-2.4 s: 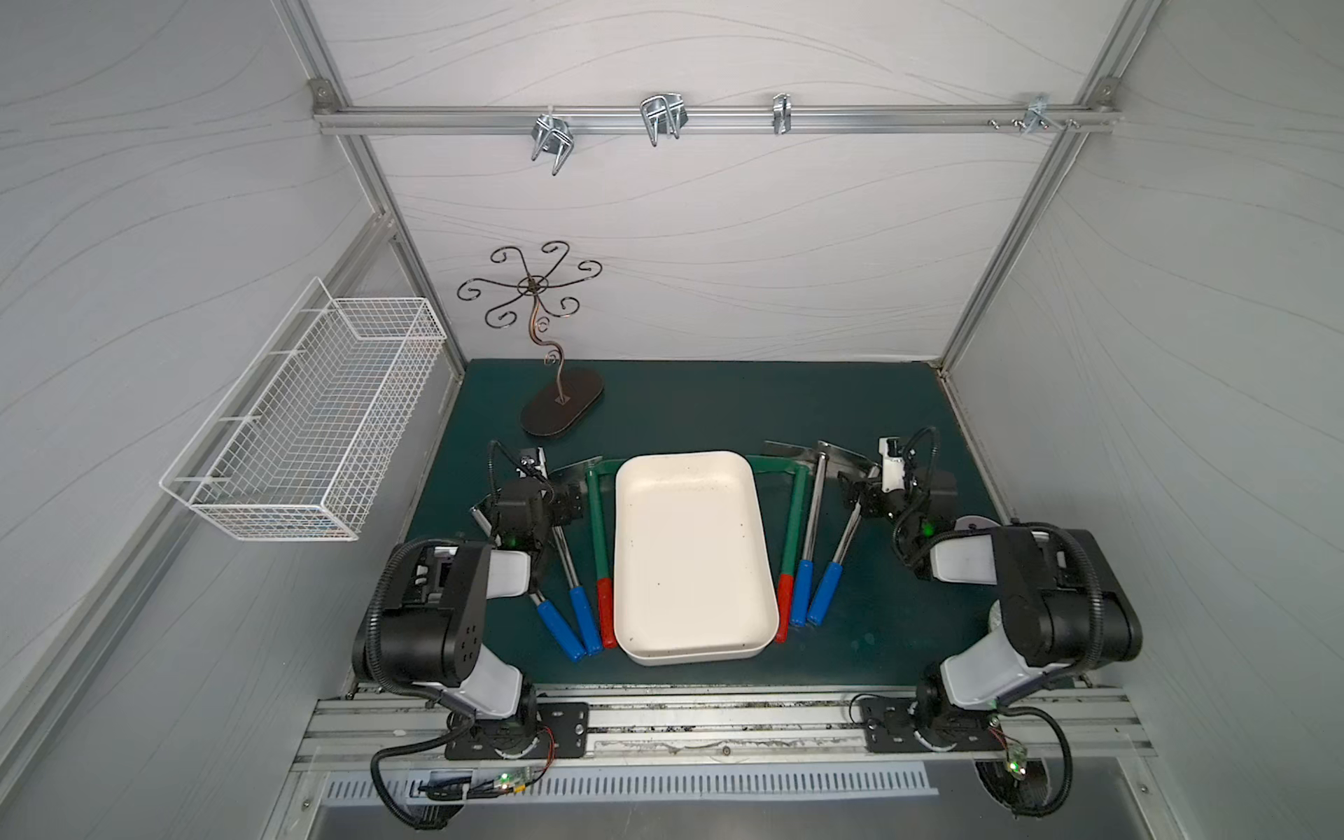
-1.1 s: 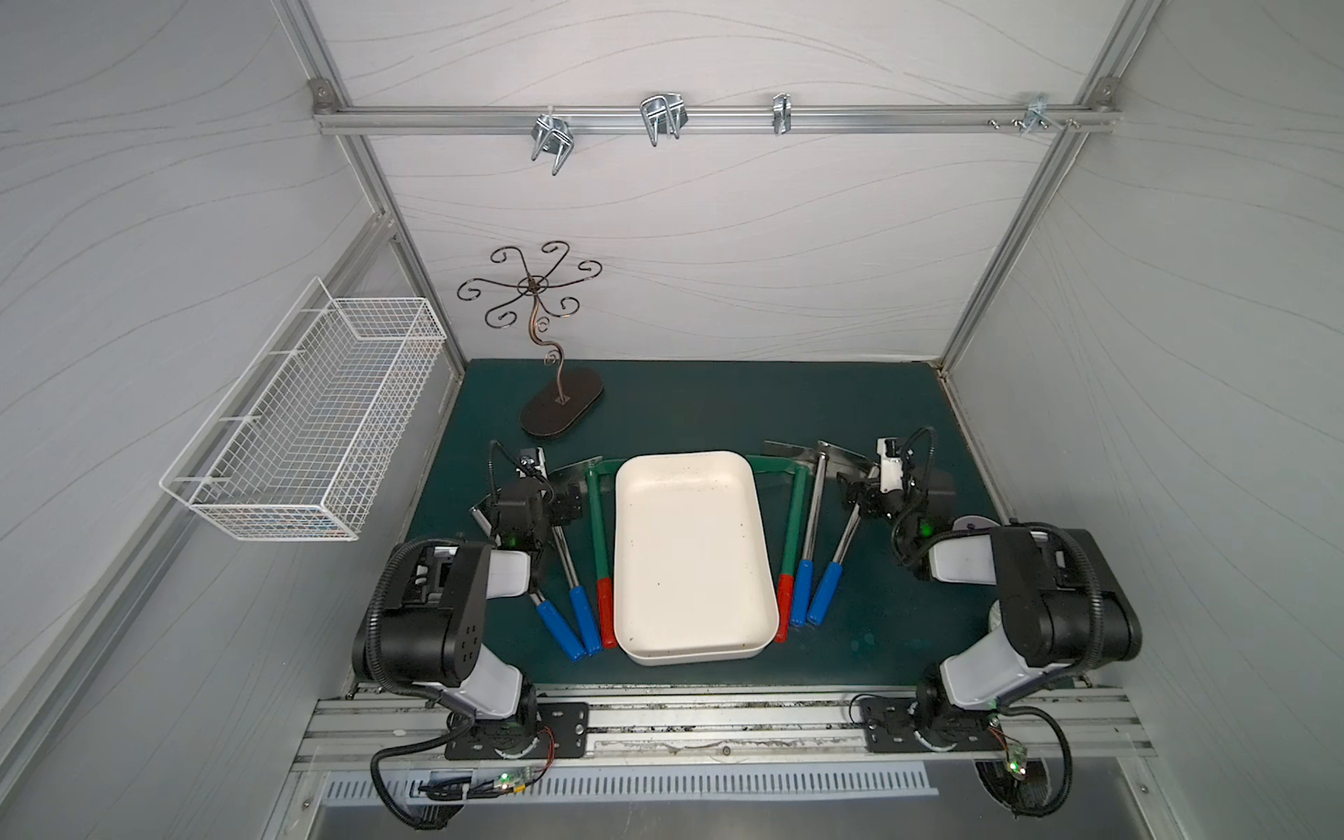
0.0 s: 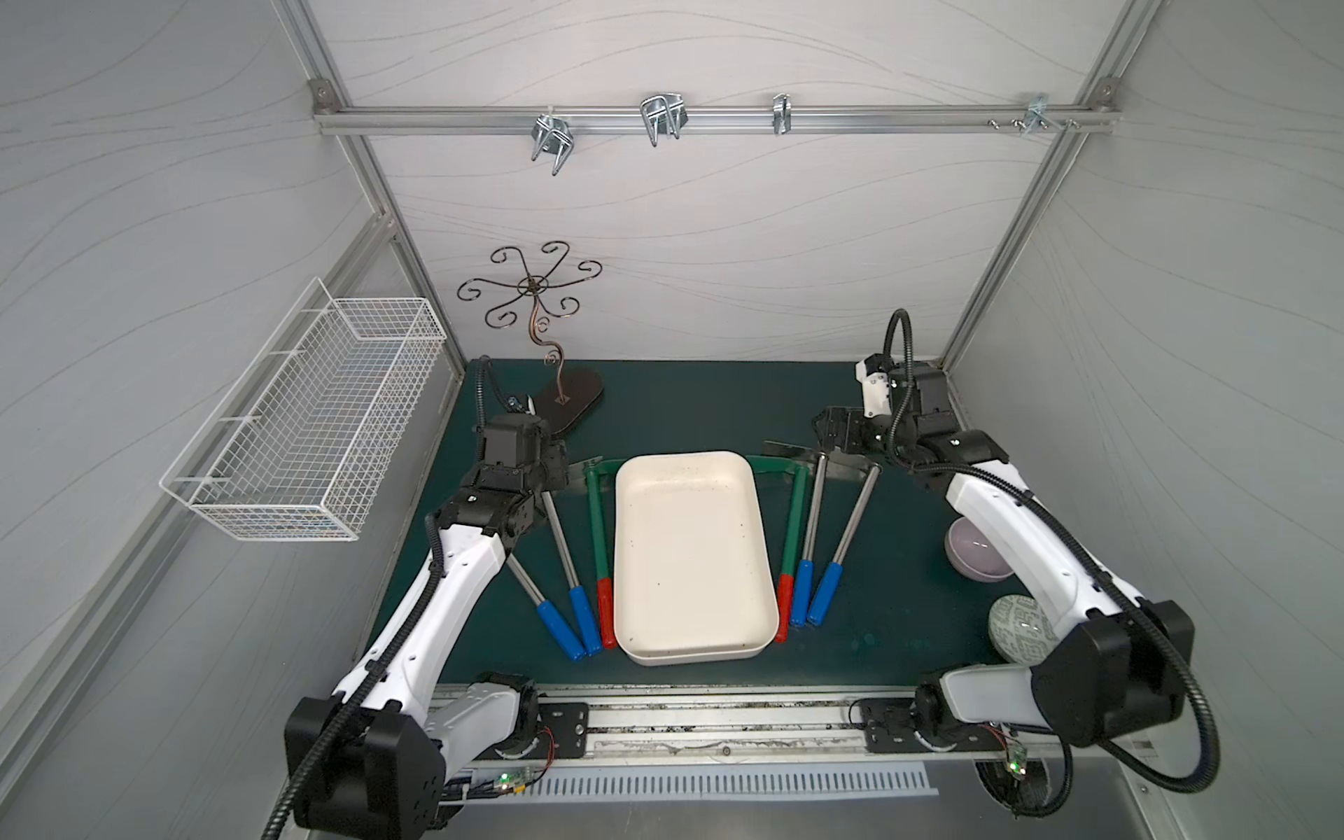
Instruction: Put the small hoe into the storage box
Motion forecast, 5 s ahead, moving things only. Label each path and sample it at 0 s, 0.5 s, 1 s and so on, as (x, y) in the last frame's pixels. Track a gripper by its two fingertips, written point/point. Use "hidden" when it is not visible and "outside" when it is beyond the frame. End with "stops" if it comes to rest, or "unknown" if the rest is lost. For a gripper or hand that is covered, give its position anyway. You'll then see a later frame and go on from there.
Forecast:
green hoe with red handle: (790, 540) (790, 540) (790, 540) (790, 540) (790, 540) (790, 540) (790, 540) (795, 521) (799, 514) (741, 532) (725, 536)
robot's left gripper: (518, 455)/(556, 451) (510, 514)/(549, 507) (521, 521)/(550, 515) (526, 527)/(554, 522) stops
robot's right gripper: (818, 421)/(866, 422) (814, 468)/(858, 479) (799, 496)/(825, 502) (788, 493)/(811, 498) (786, 500)/(808, 505) (781, 509)/(801, 513) (789, 509)/(799, 511) (792, 482)/(803, 484) (801, 468)/(813, 470) (732, 497)/(743, 497) (721, 500)/(732, 501)

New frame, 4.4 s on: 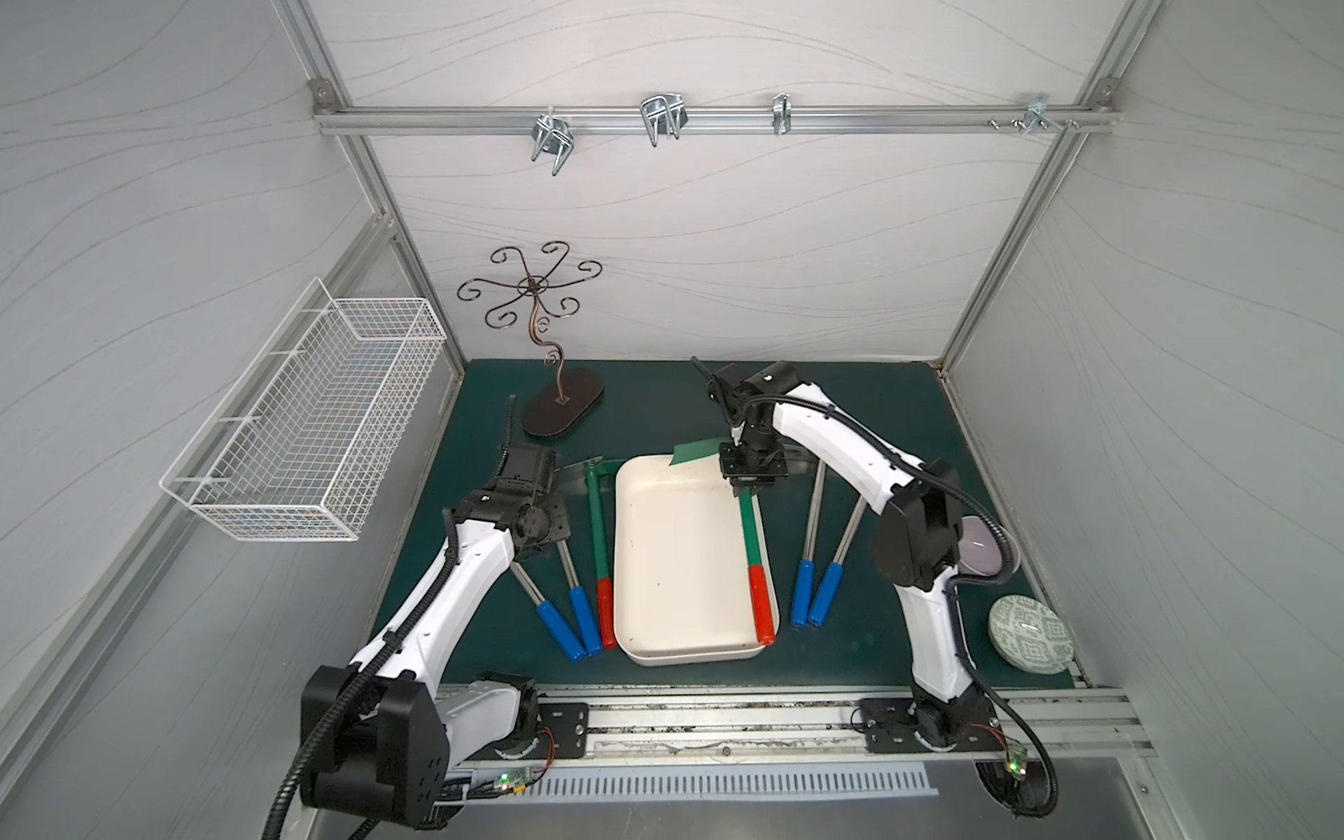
green hoe with red handle: (746, 531) (725, 535) (725, 538) (727, 542) (722, 540) (720, 540) (718, 541) (716, 546) stops
robot's right gripper: (739, 491)/(750, 491) (722, 500)/(733, 500) (722, 504)/(733, 504) (723, 507)/(734, 507) (716, 506)/(727, 505) (715, 507)/(725, 506) (714, 508)/(725, 507) (719, 517)/(730, 518) (715, 517)/(725, 518) stops

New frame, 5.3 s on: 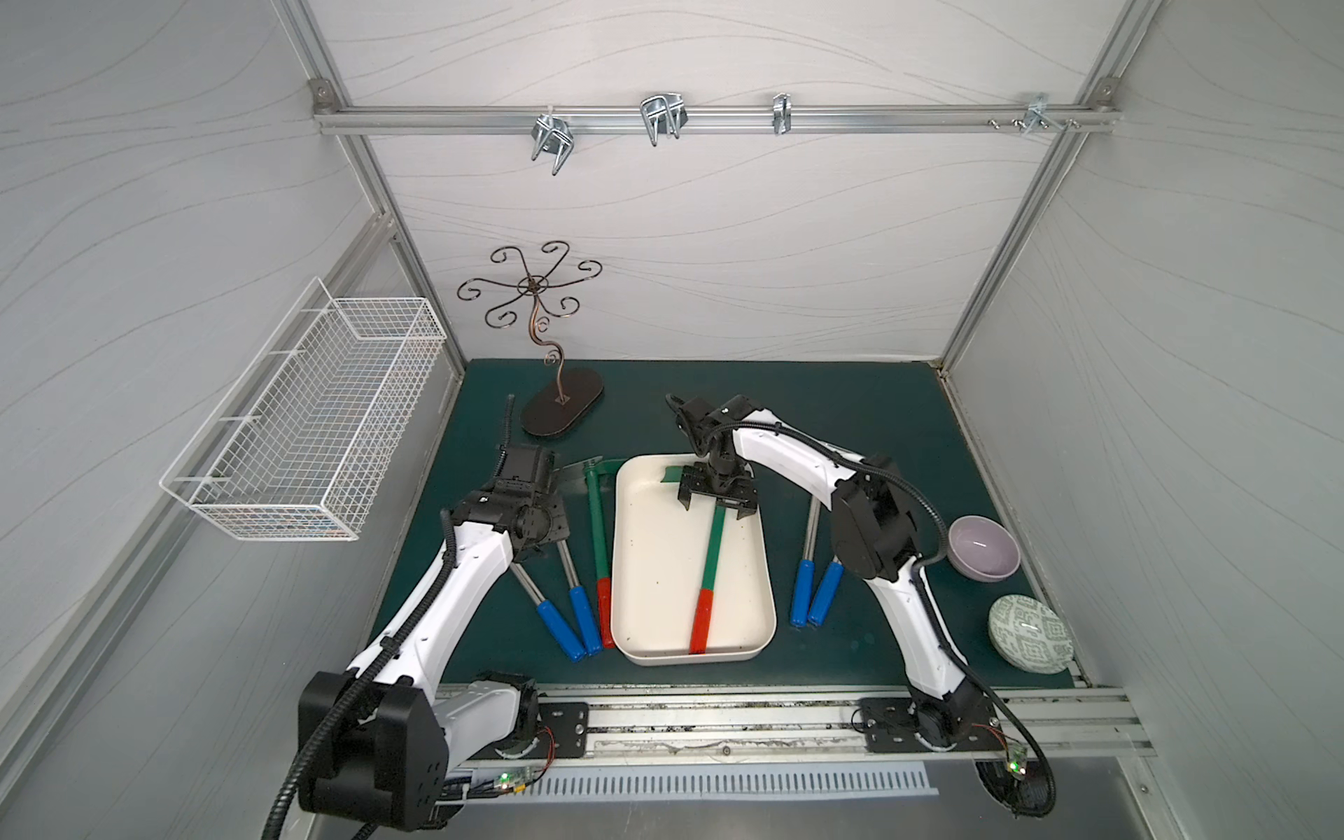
robot's left gripper: (529, 529)/(557, 522) (529, 528)/(557, 522) (551, 520)/(575, 515) (577, 503)/(599, 498) (584, 504)/(603, 500) (590, 499)/(604, 495) (590, 498)/(600, 496) (589, 495)/(599, 493) (581, 481)/(592, 479) (569, 477)/(580, 476) (575, 466)/(587, 465)
robot's right gripper: (691, 506)/(738, 513) (732, 448)/(786, 452) (805, 470)/(856, 482) (815, 478)/(865, 486) (805, 492)/(854, 497) (796, 499)/(845, 501) (795, 500)/(840, 503) stops

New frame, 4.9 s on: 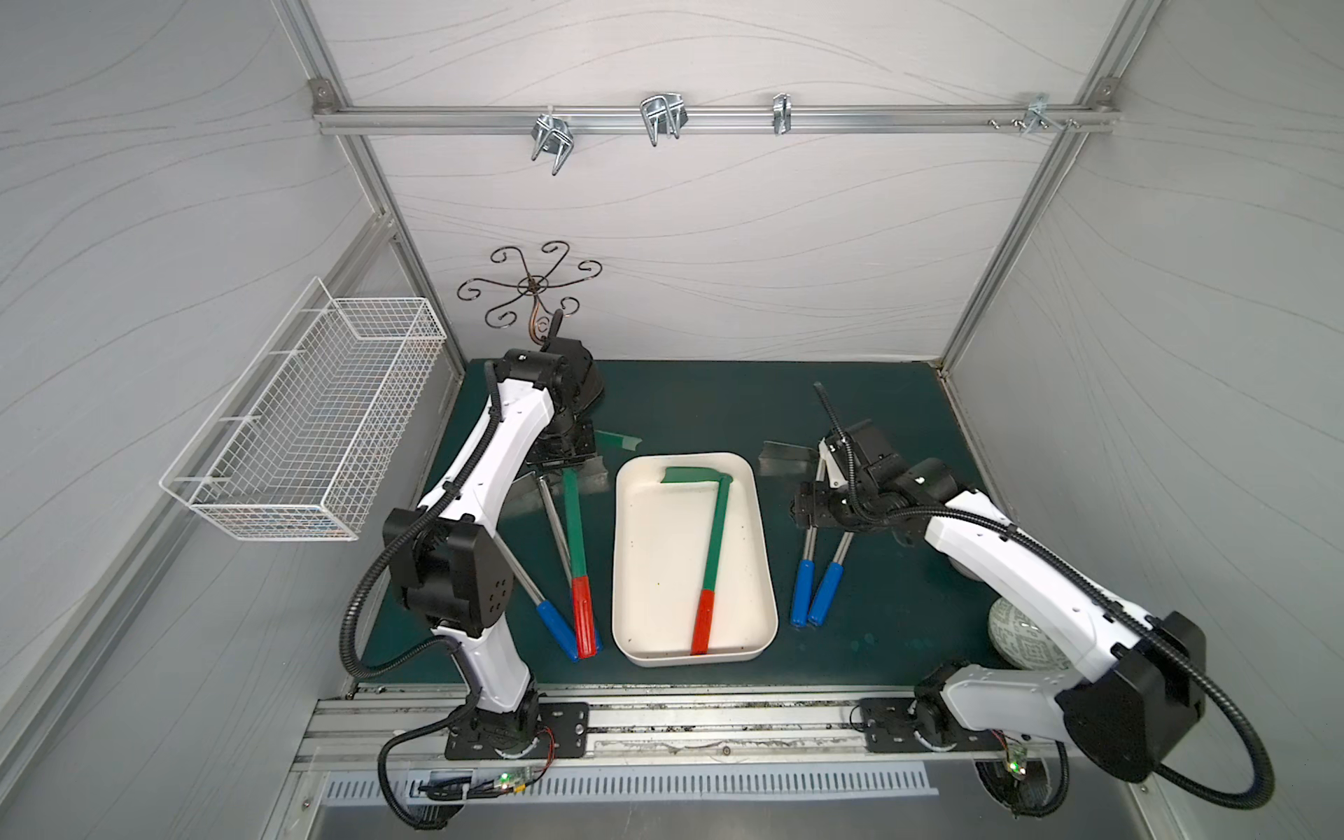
green hoe with red handle: (580, 535) (651, 531) (667, 533) (669, 542) (671, 544) (672, 548) (670, 550) (668, 552) stops
robot's left gripper: (565, 471)/(576, 470) (631, 467)/(642, 465) (647, 476)/(658, 474) (651, 487)/(662, 484) (650, 489)/(660, 487) (652, 496)/(662, 493) (648, 503)/(658, 500) (644, 510)/(663, 504) (646, 526)/(671, 521) (654, 571)/(678, 568) (651, 572)/(662, 571)

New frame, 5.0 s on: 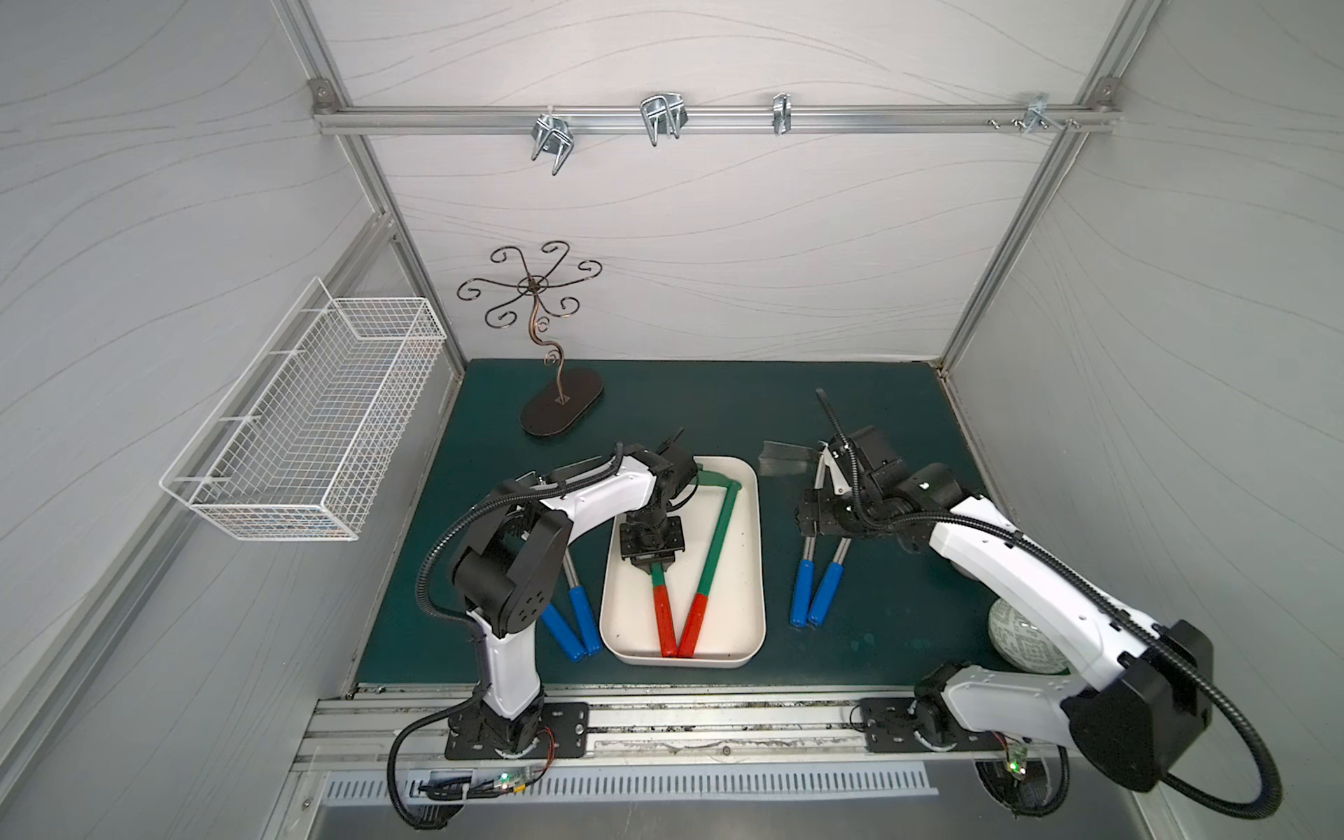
robot's left gripper: (651, 572)/(662, 571) (647, 577)/(667, 576) (645, 537)/(672, 536) (602, 535)/(629, 535) (617, 536)/(619, 536) (632, 537)/(632, 537) (625, 519)/(645, 519) (574, 480)/(597, 477) (568, 505)/(589, 503) stops
robot's right gripper: (798, 516)/(846, 516) (798, 516)/(845, 516) (797, 516)/(845, 516) (797, 518)/(845, 518) (798, 518)/(846, 518) (797, 518)/(846, 518) (805, 512)/(854, 515) (801, 489)/(844, 496) (804, 485)/(838, 492) (806, 491)/(835, 498) (805, 496)/(830, 502)

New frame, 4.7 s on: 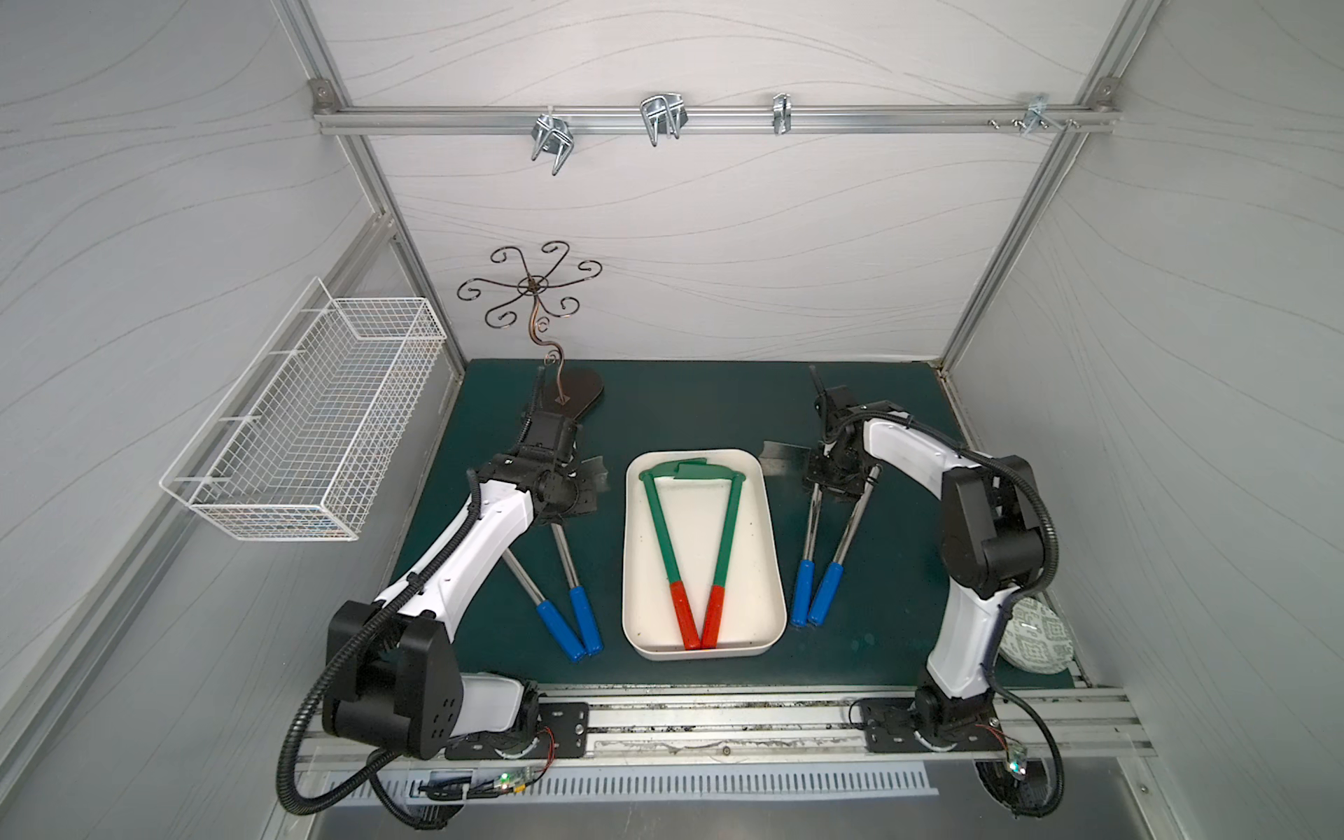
steel hoe with blue handle: (806, 525) (806, 525) (806, 525) (806, 525) (806, 520) (805, 512) (791, 511) (766, 521) (744, 530) (732, 536) (727, 541)
robot's right gripper: (807, 490)/(835, 497) (805, 498)/(828, 503) (805, 501)/(824, 505) (808, 500)/(820, 503) (808, 494)/(818, 496) (807, 477)/(818, 479) (787, 474)/(798, 475) (758, 487)/(770, 488) (738, 491)/(749, 492) (733, 498)/(744, 500) (730, 503)/(741, 505)

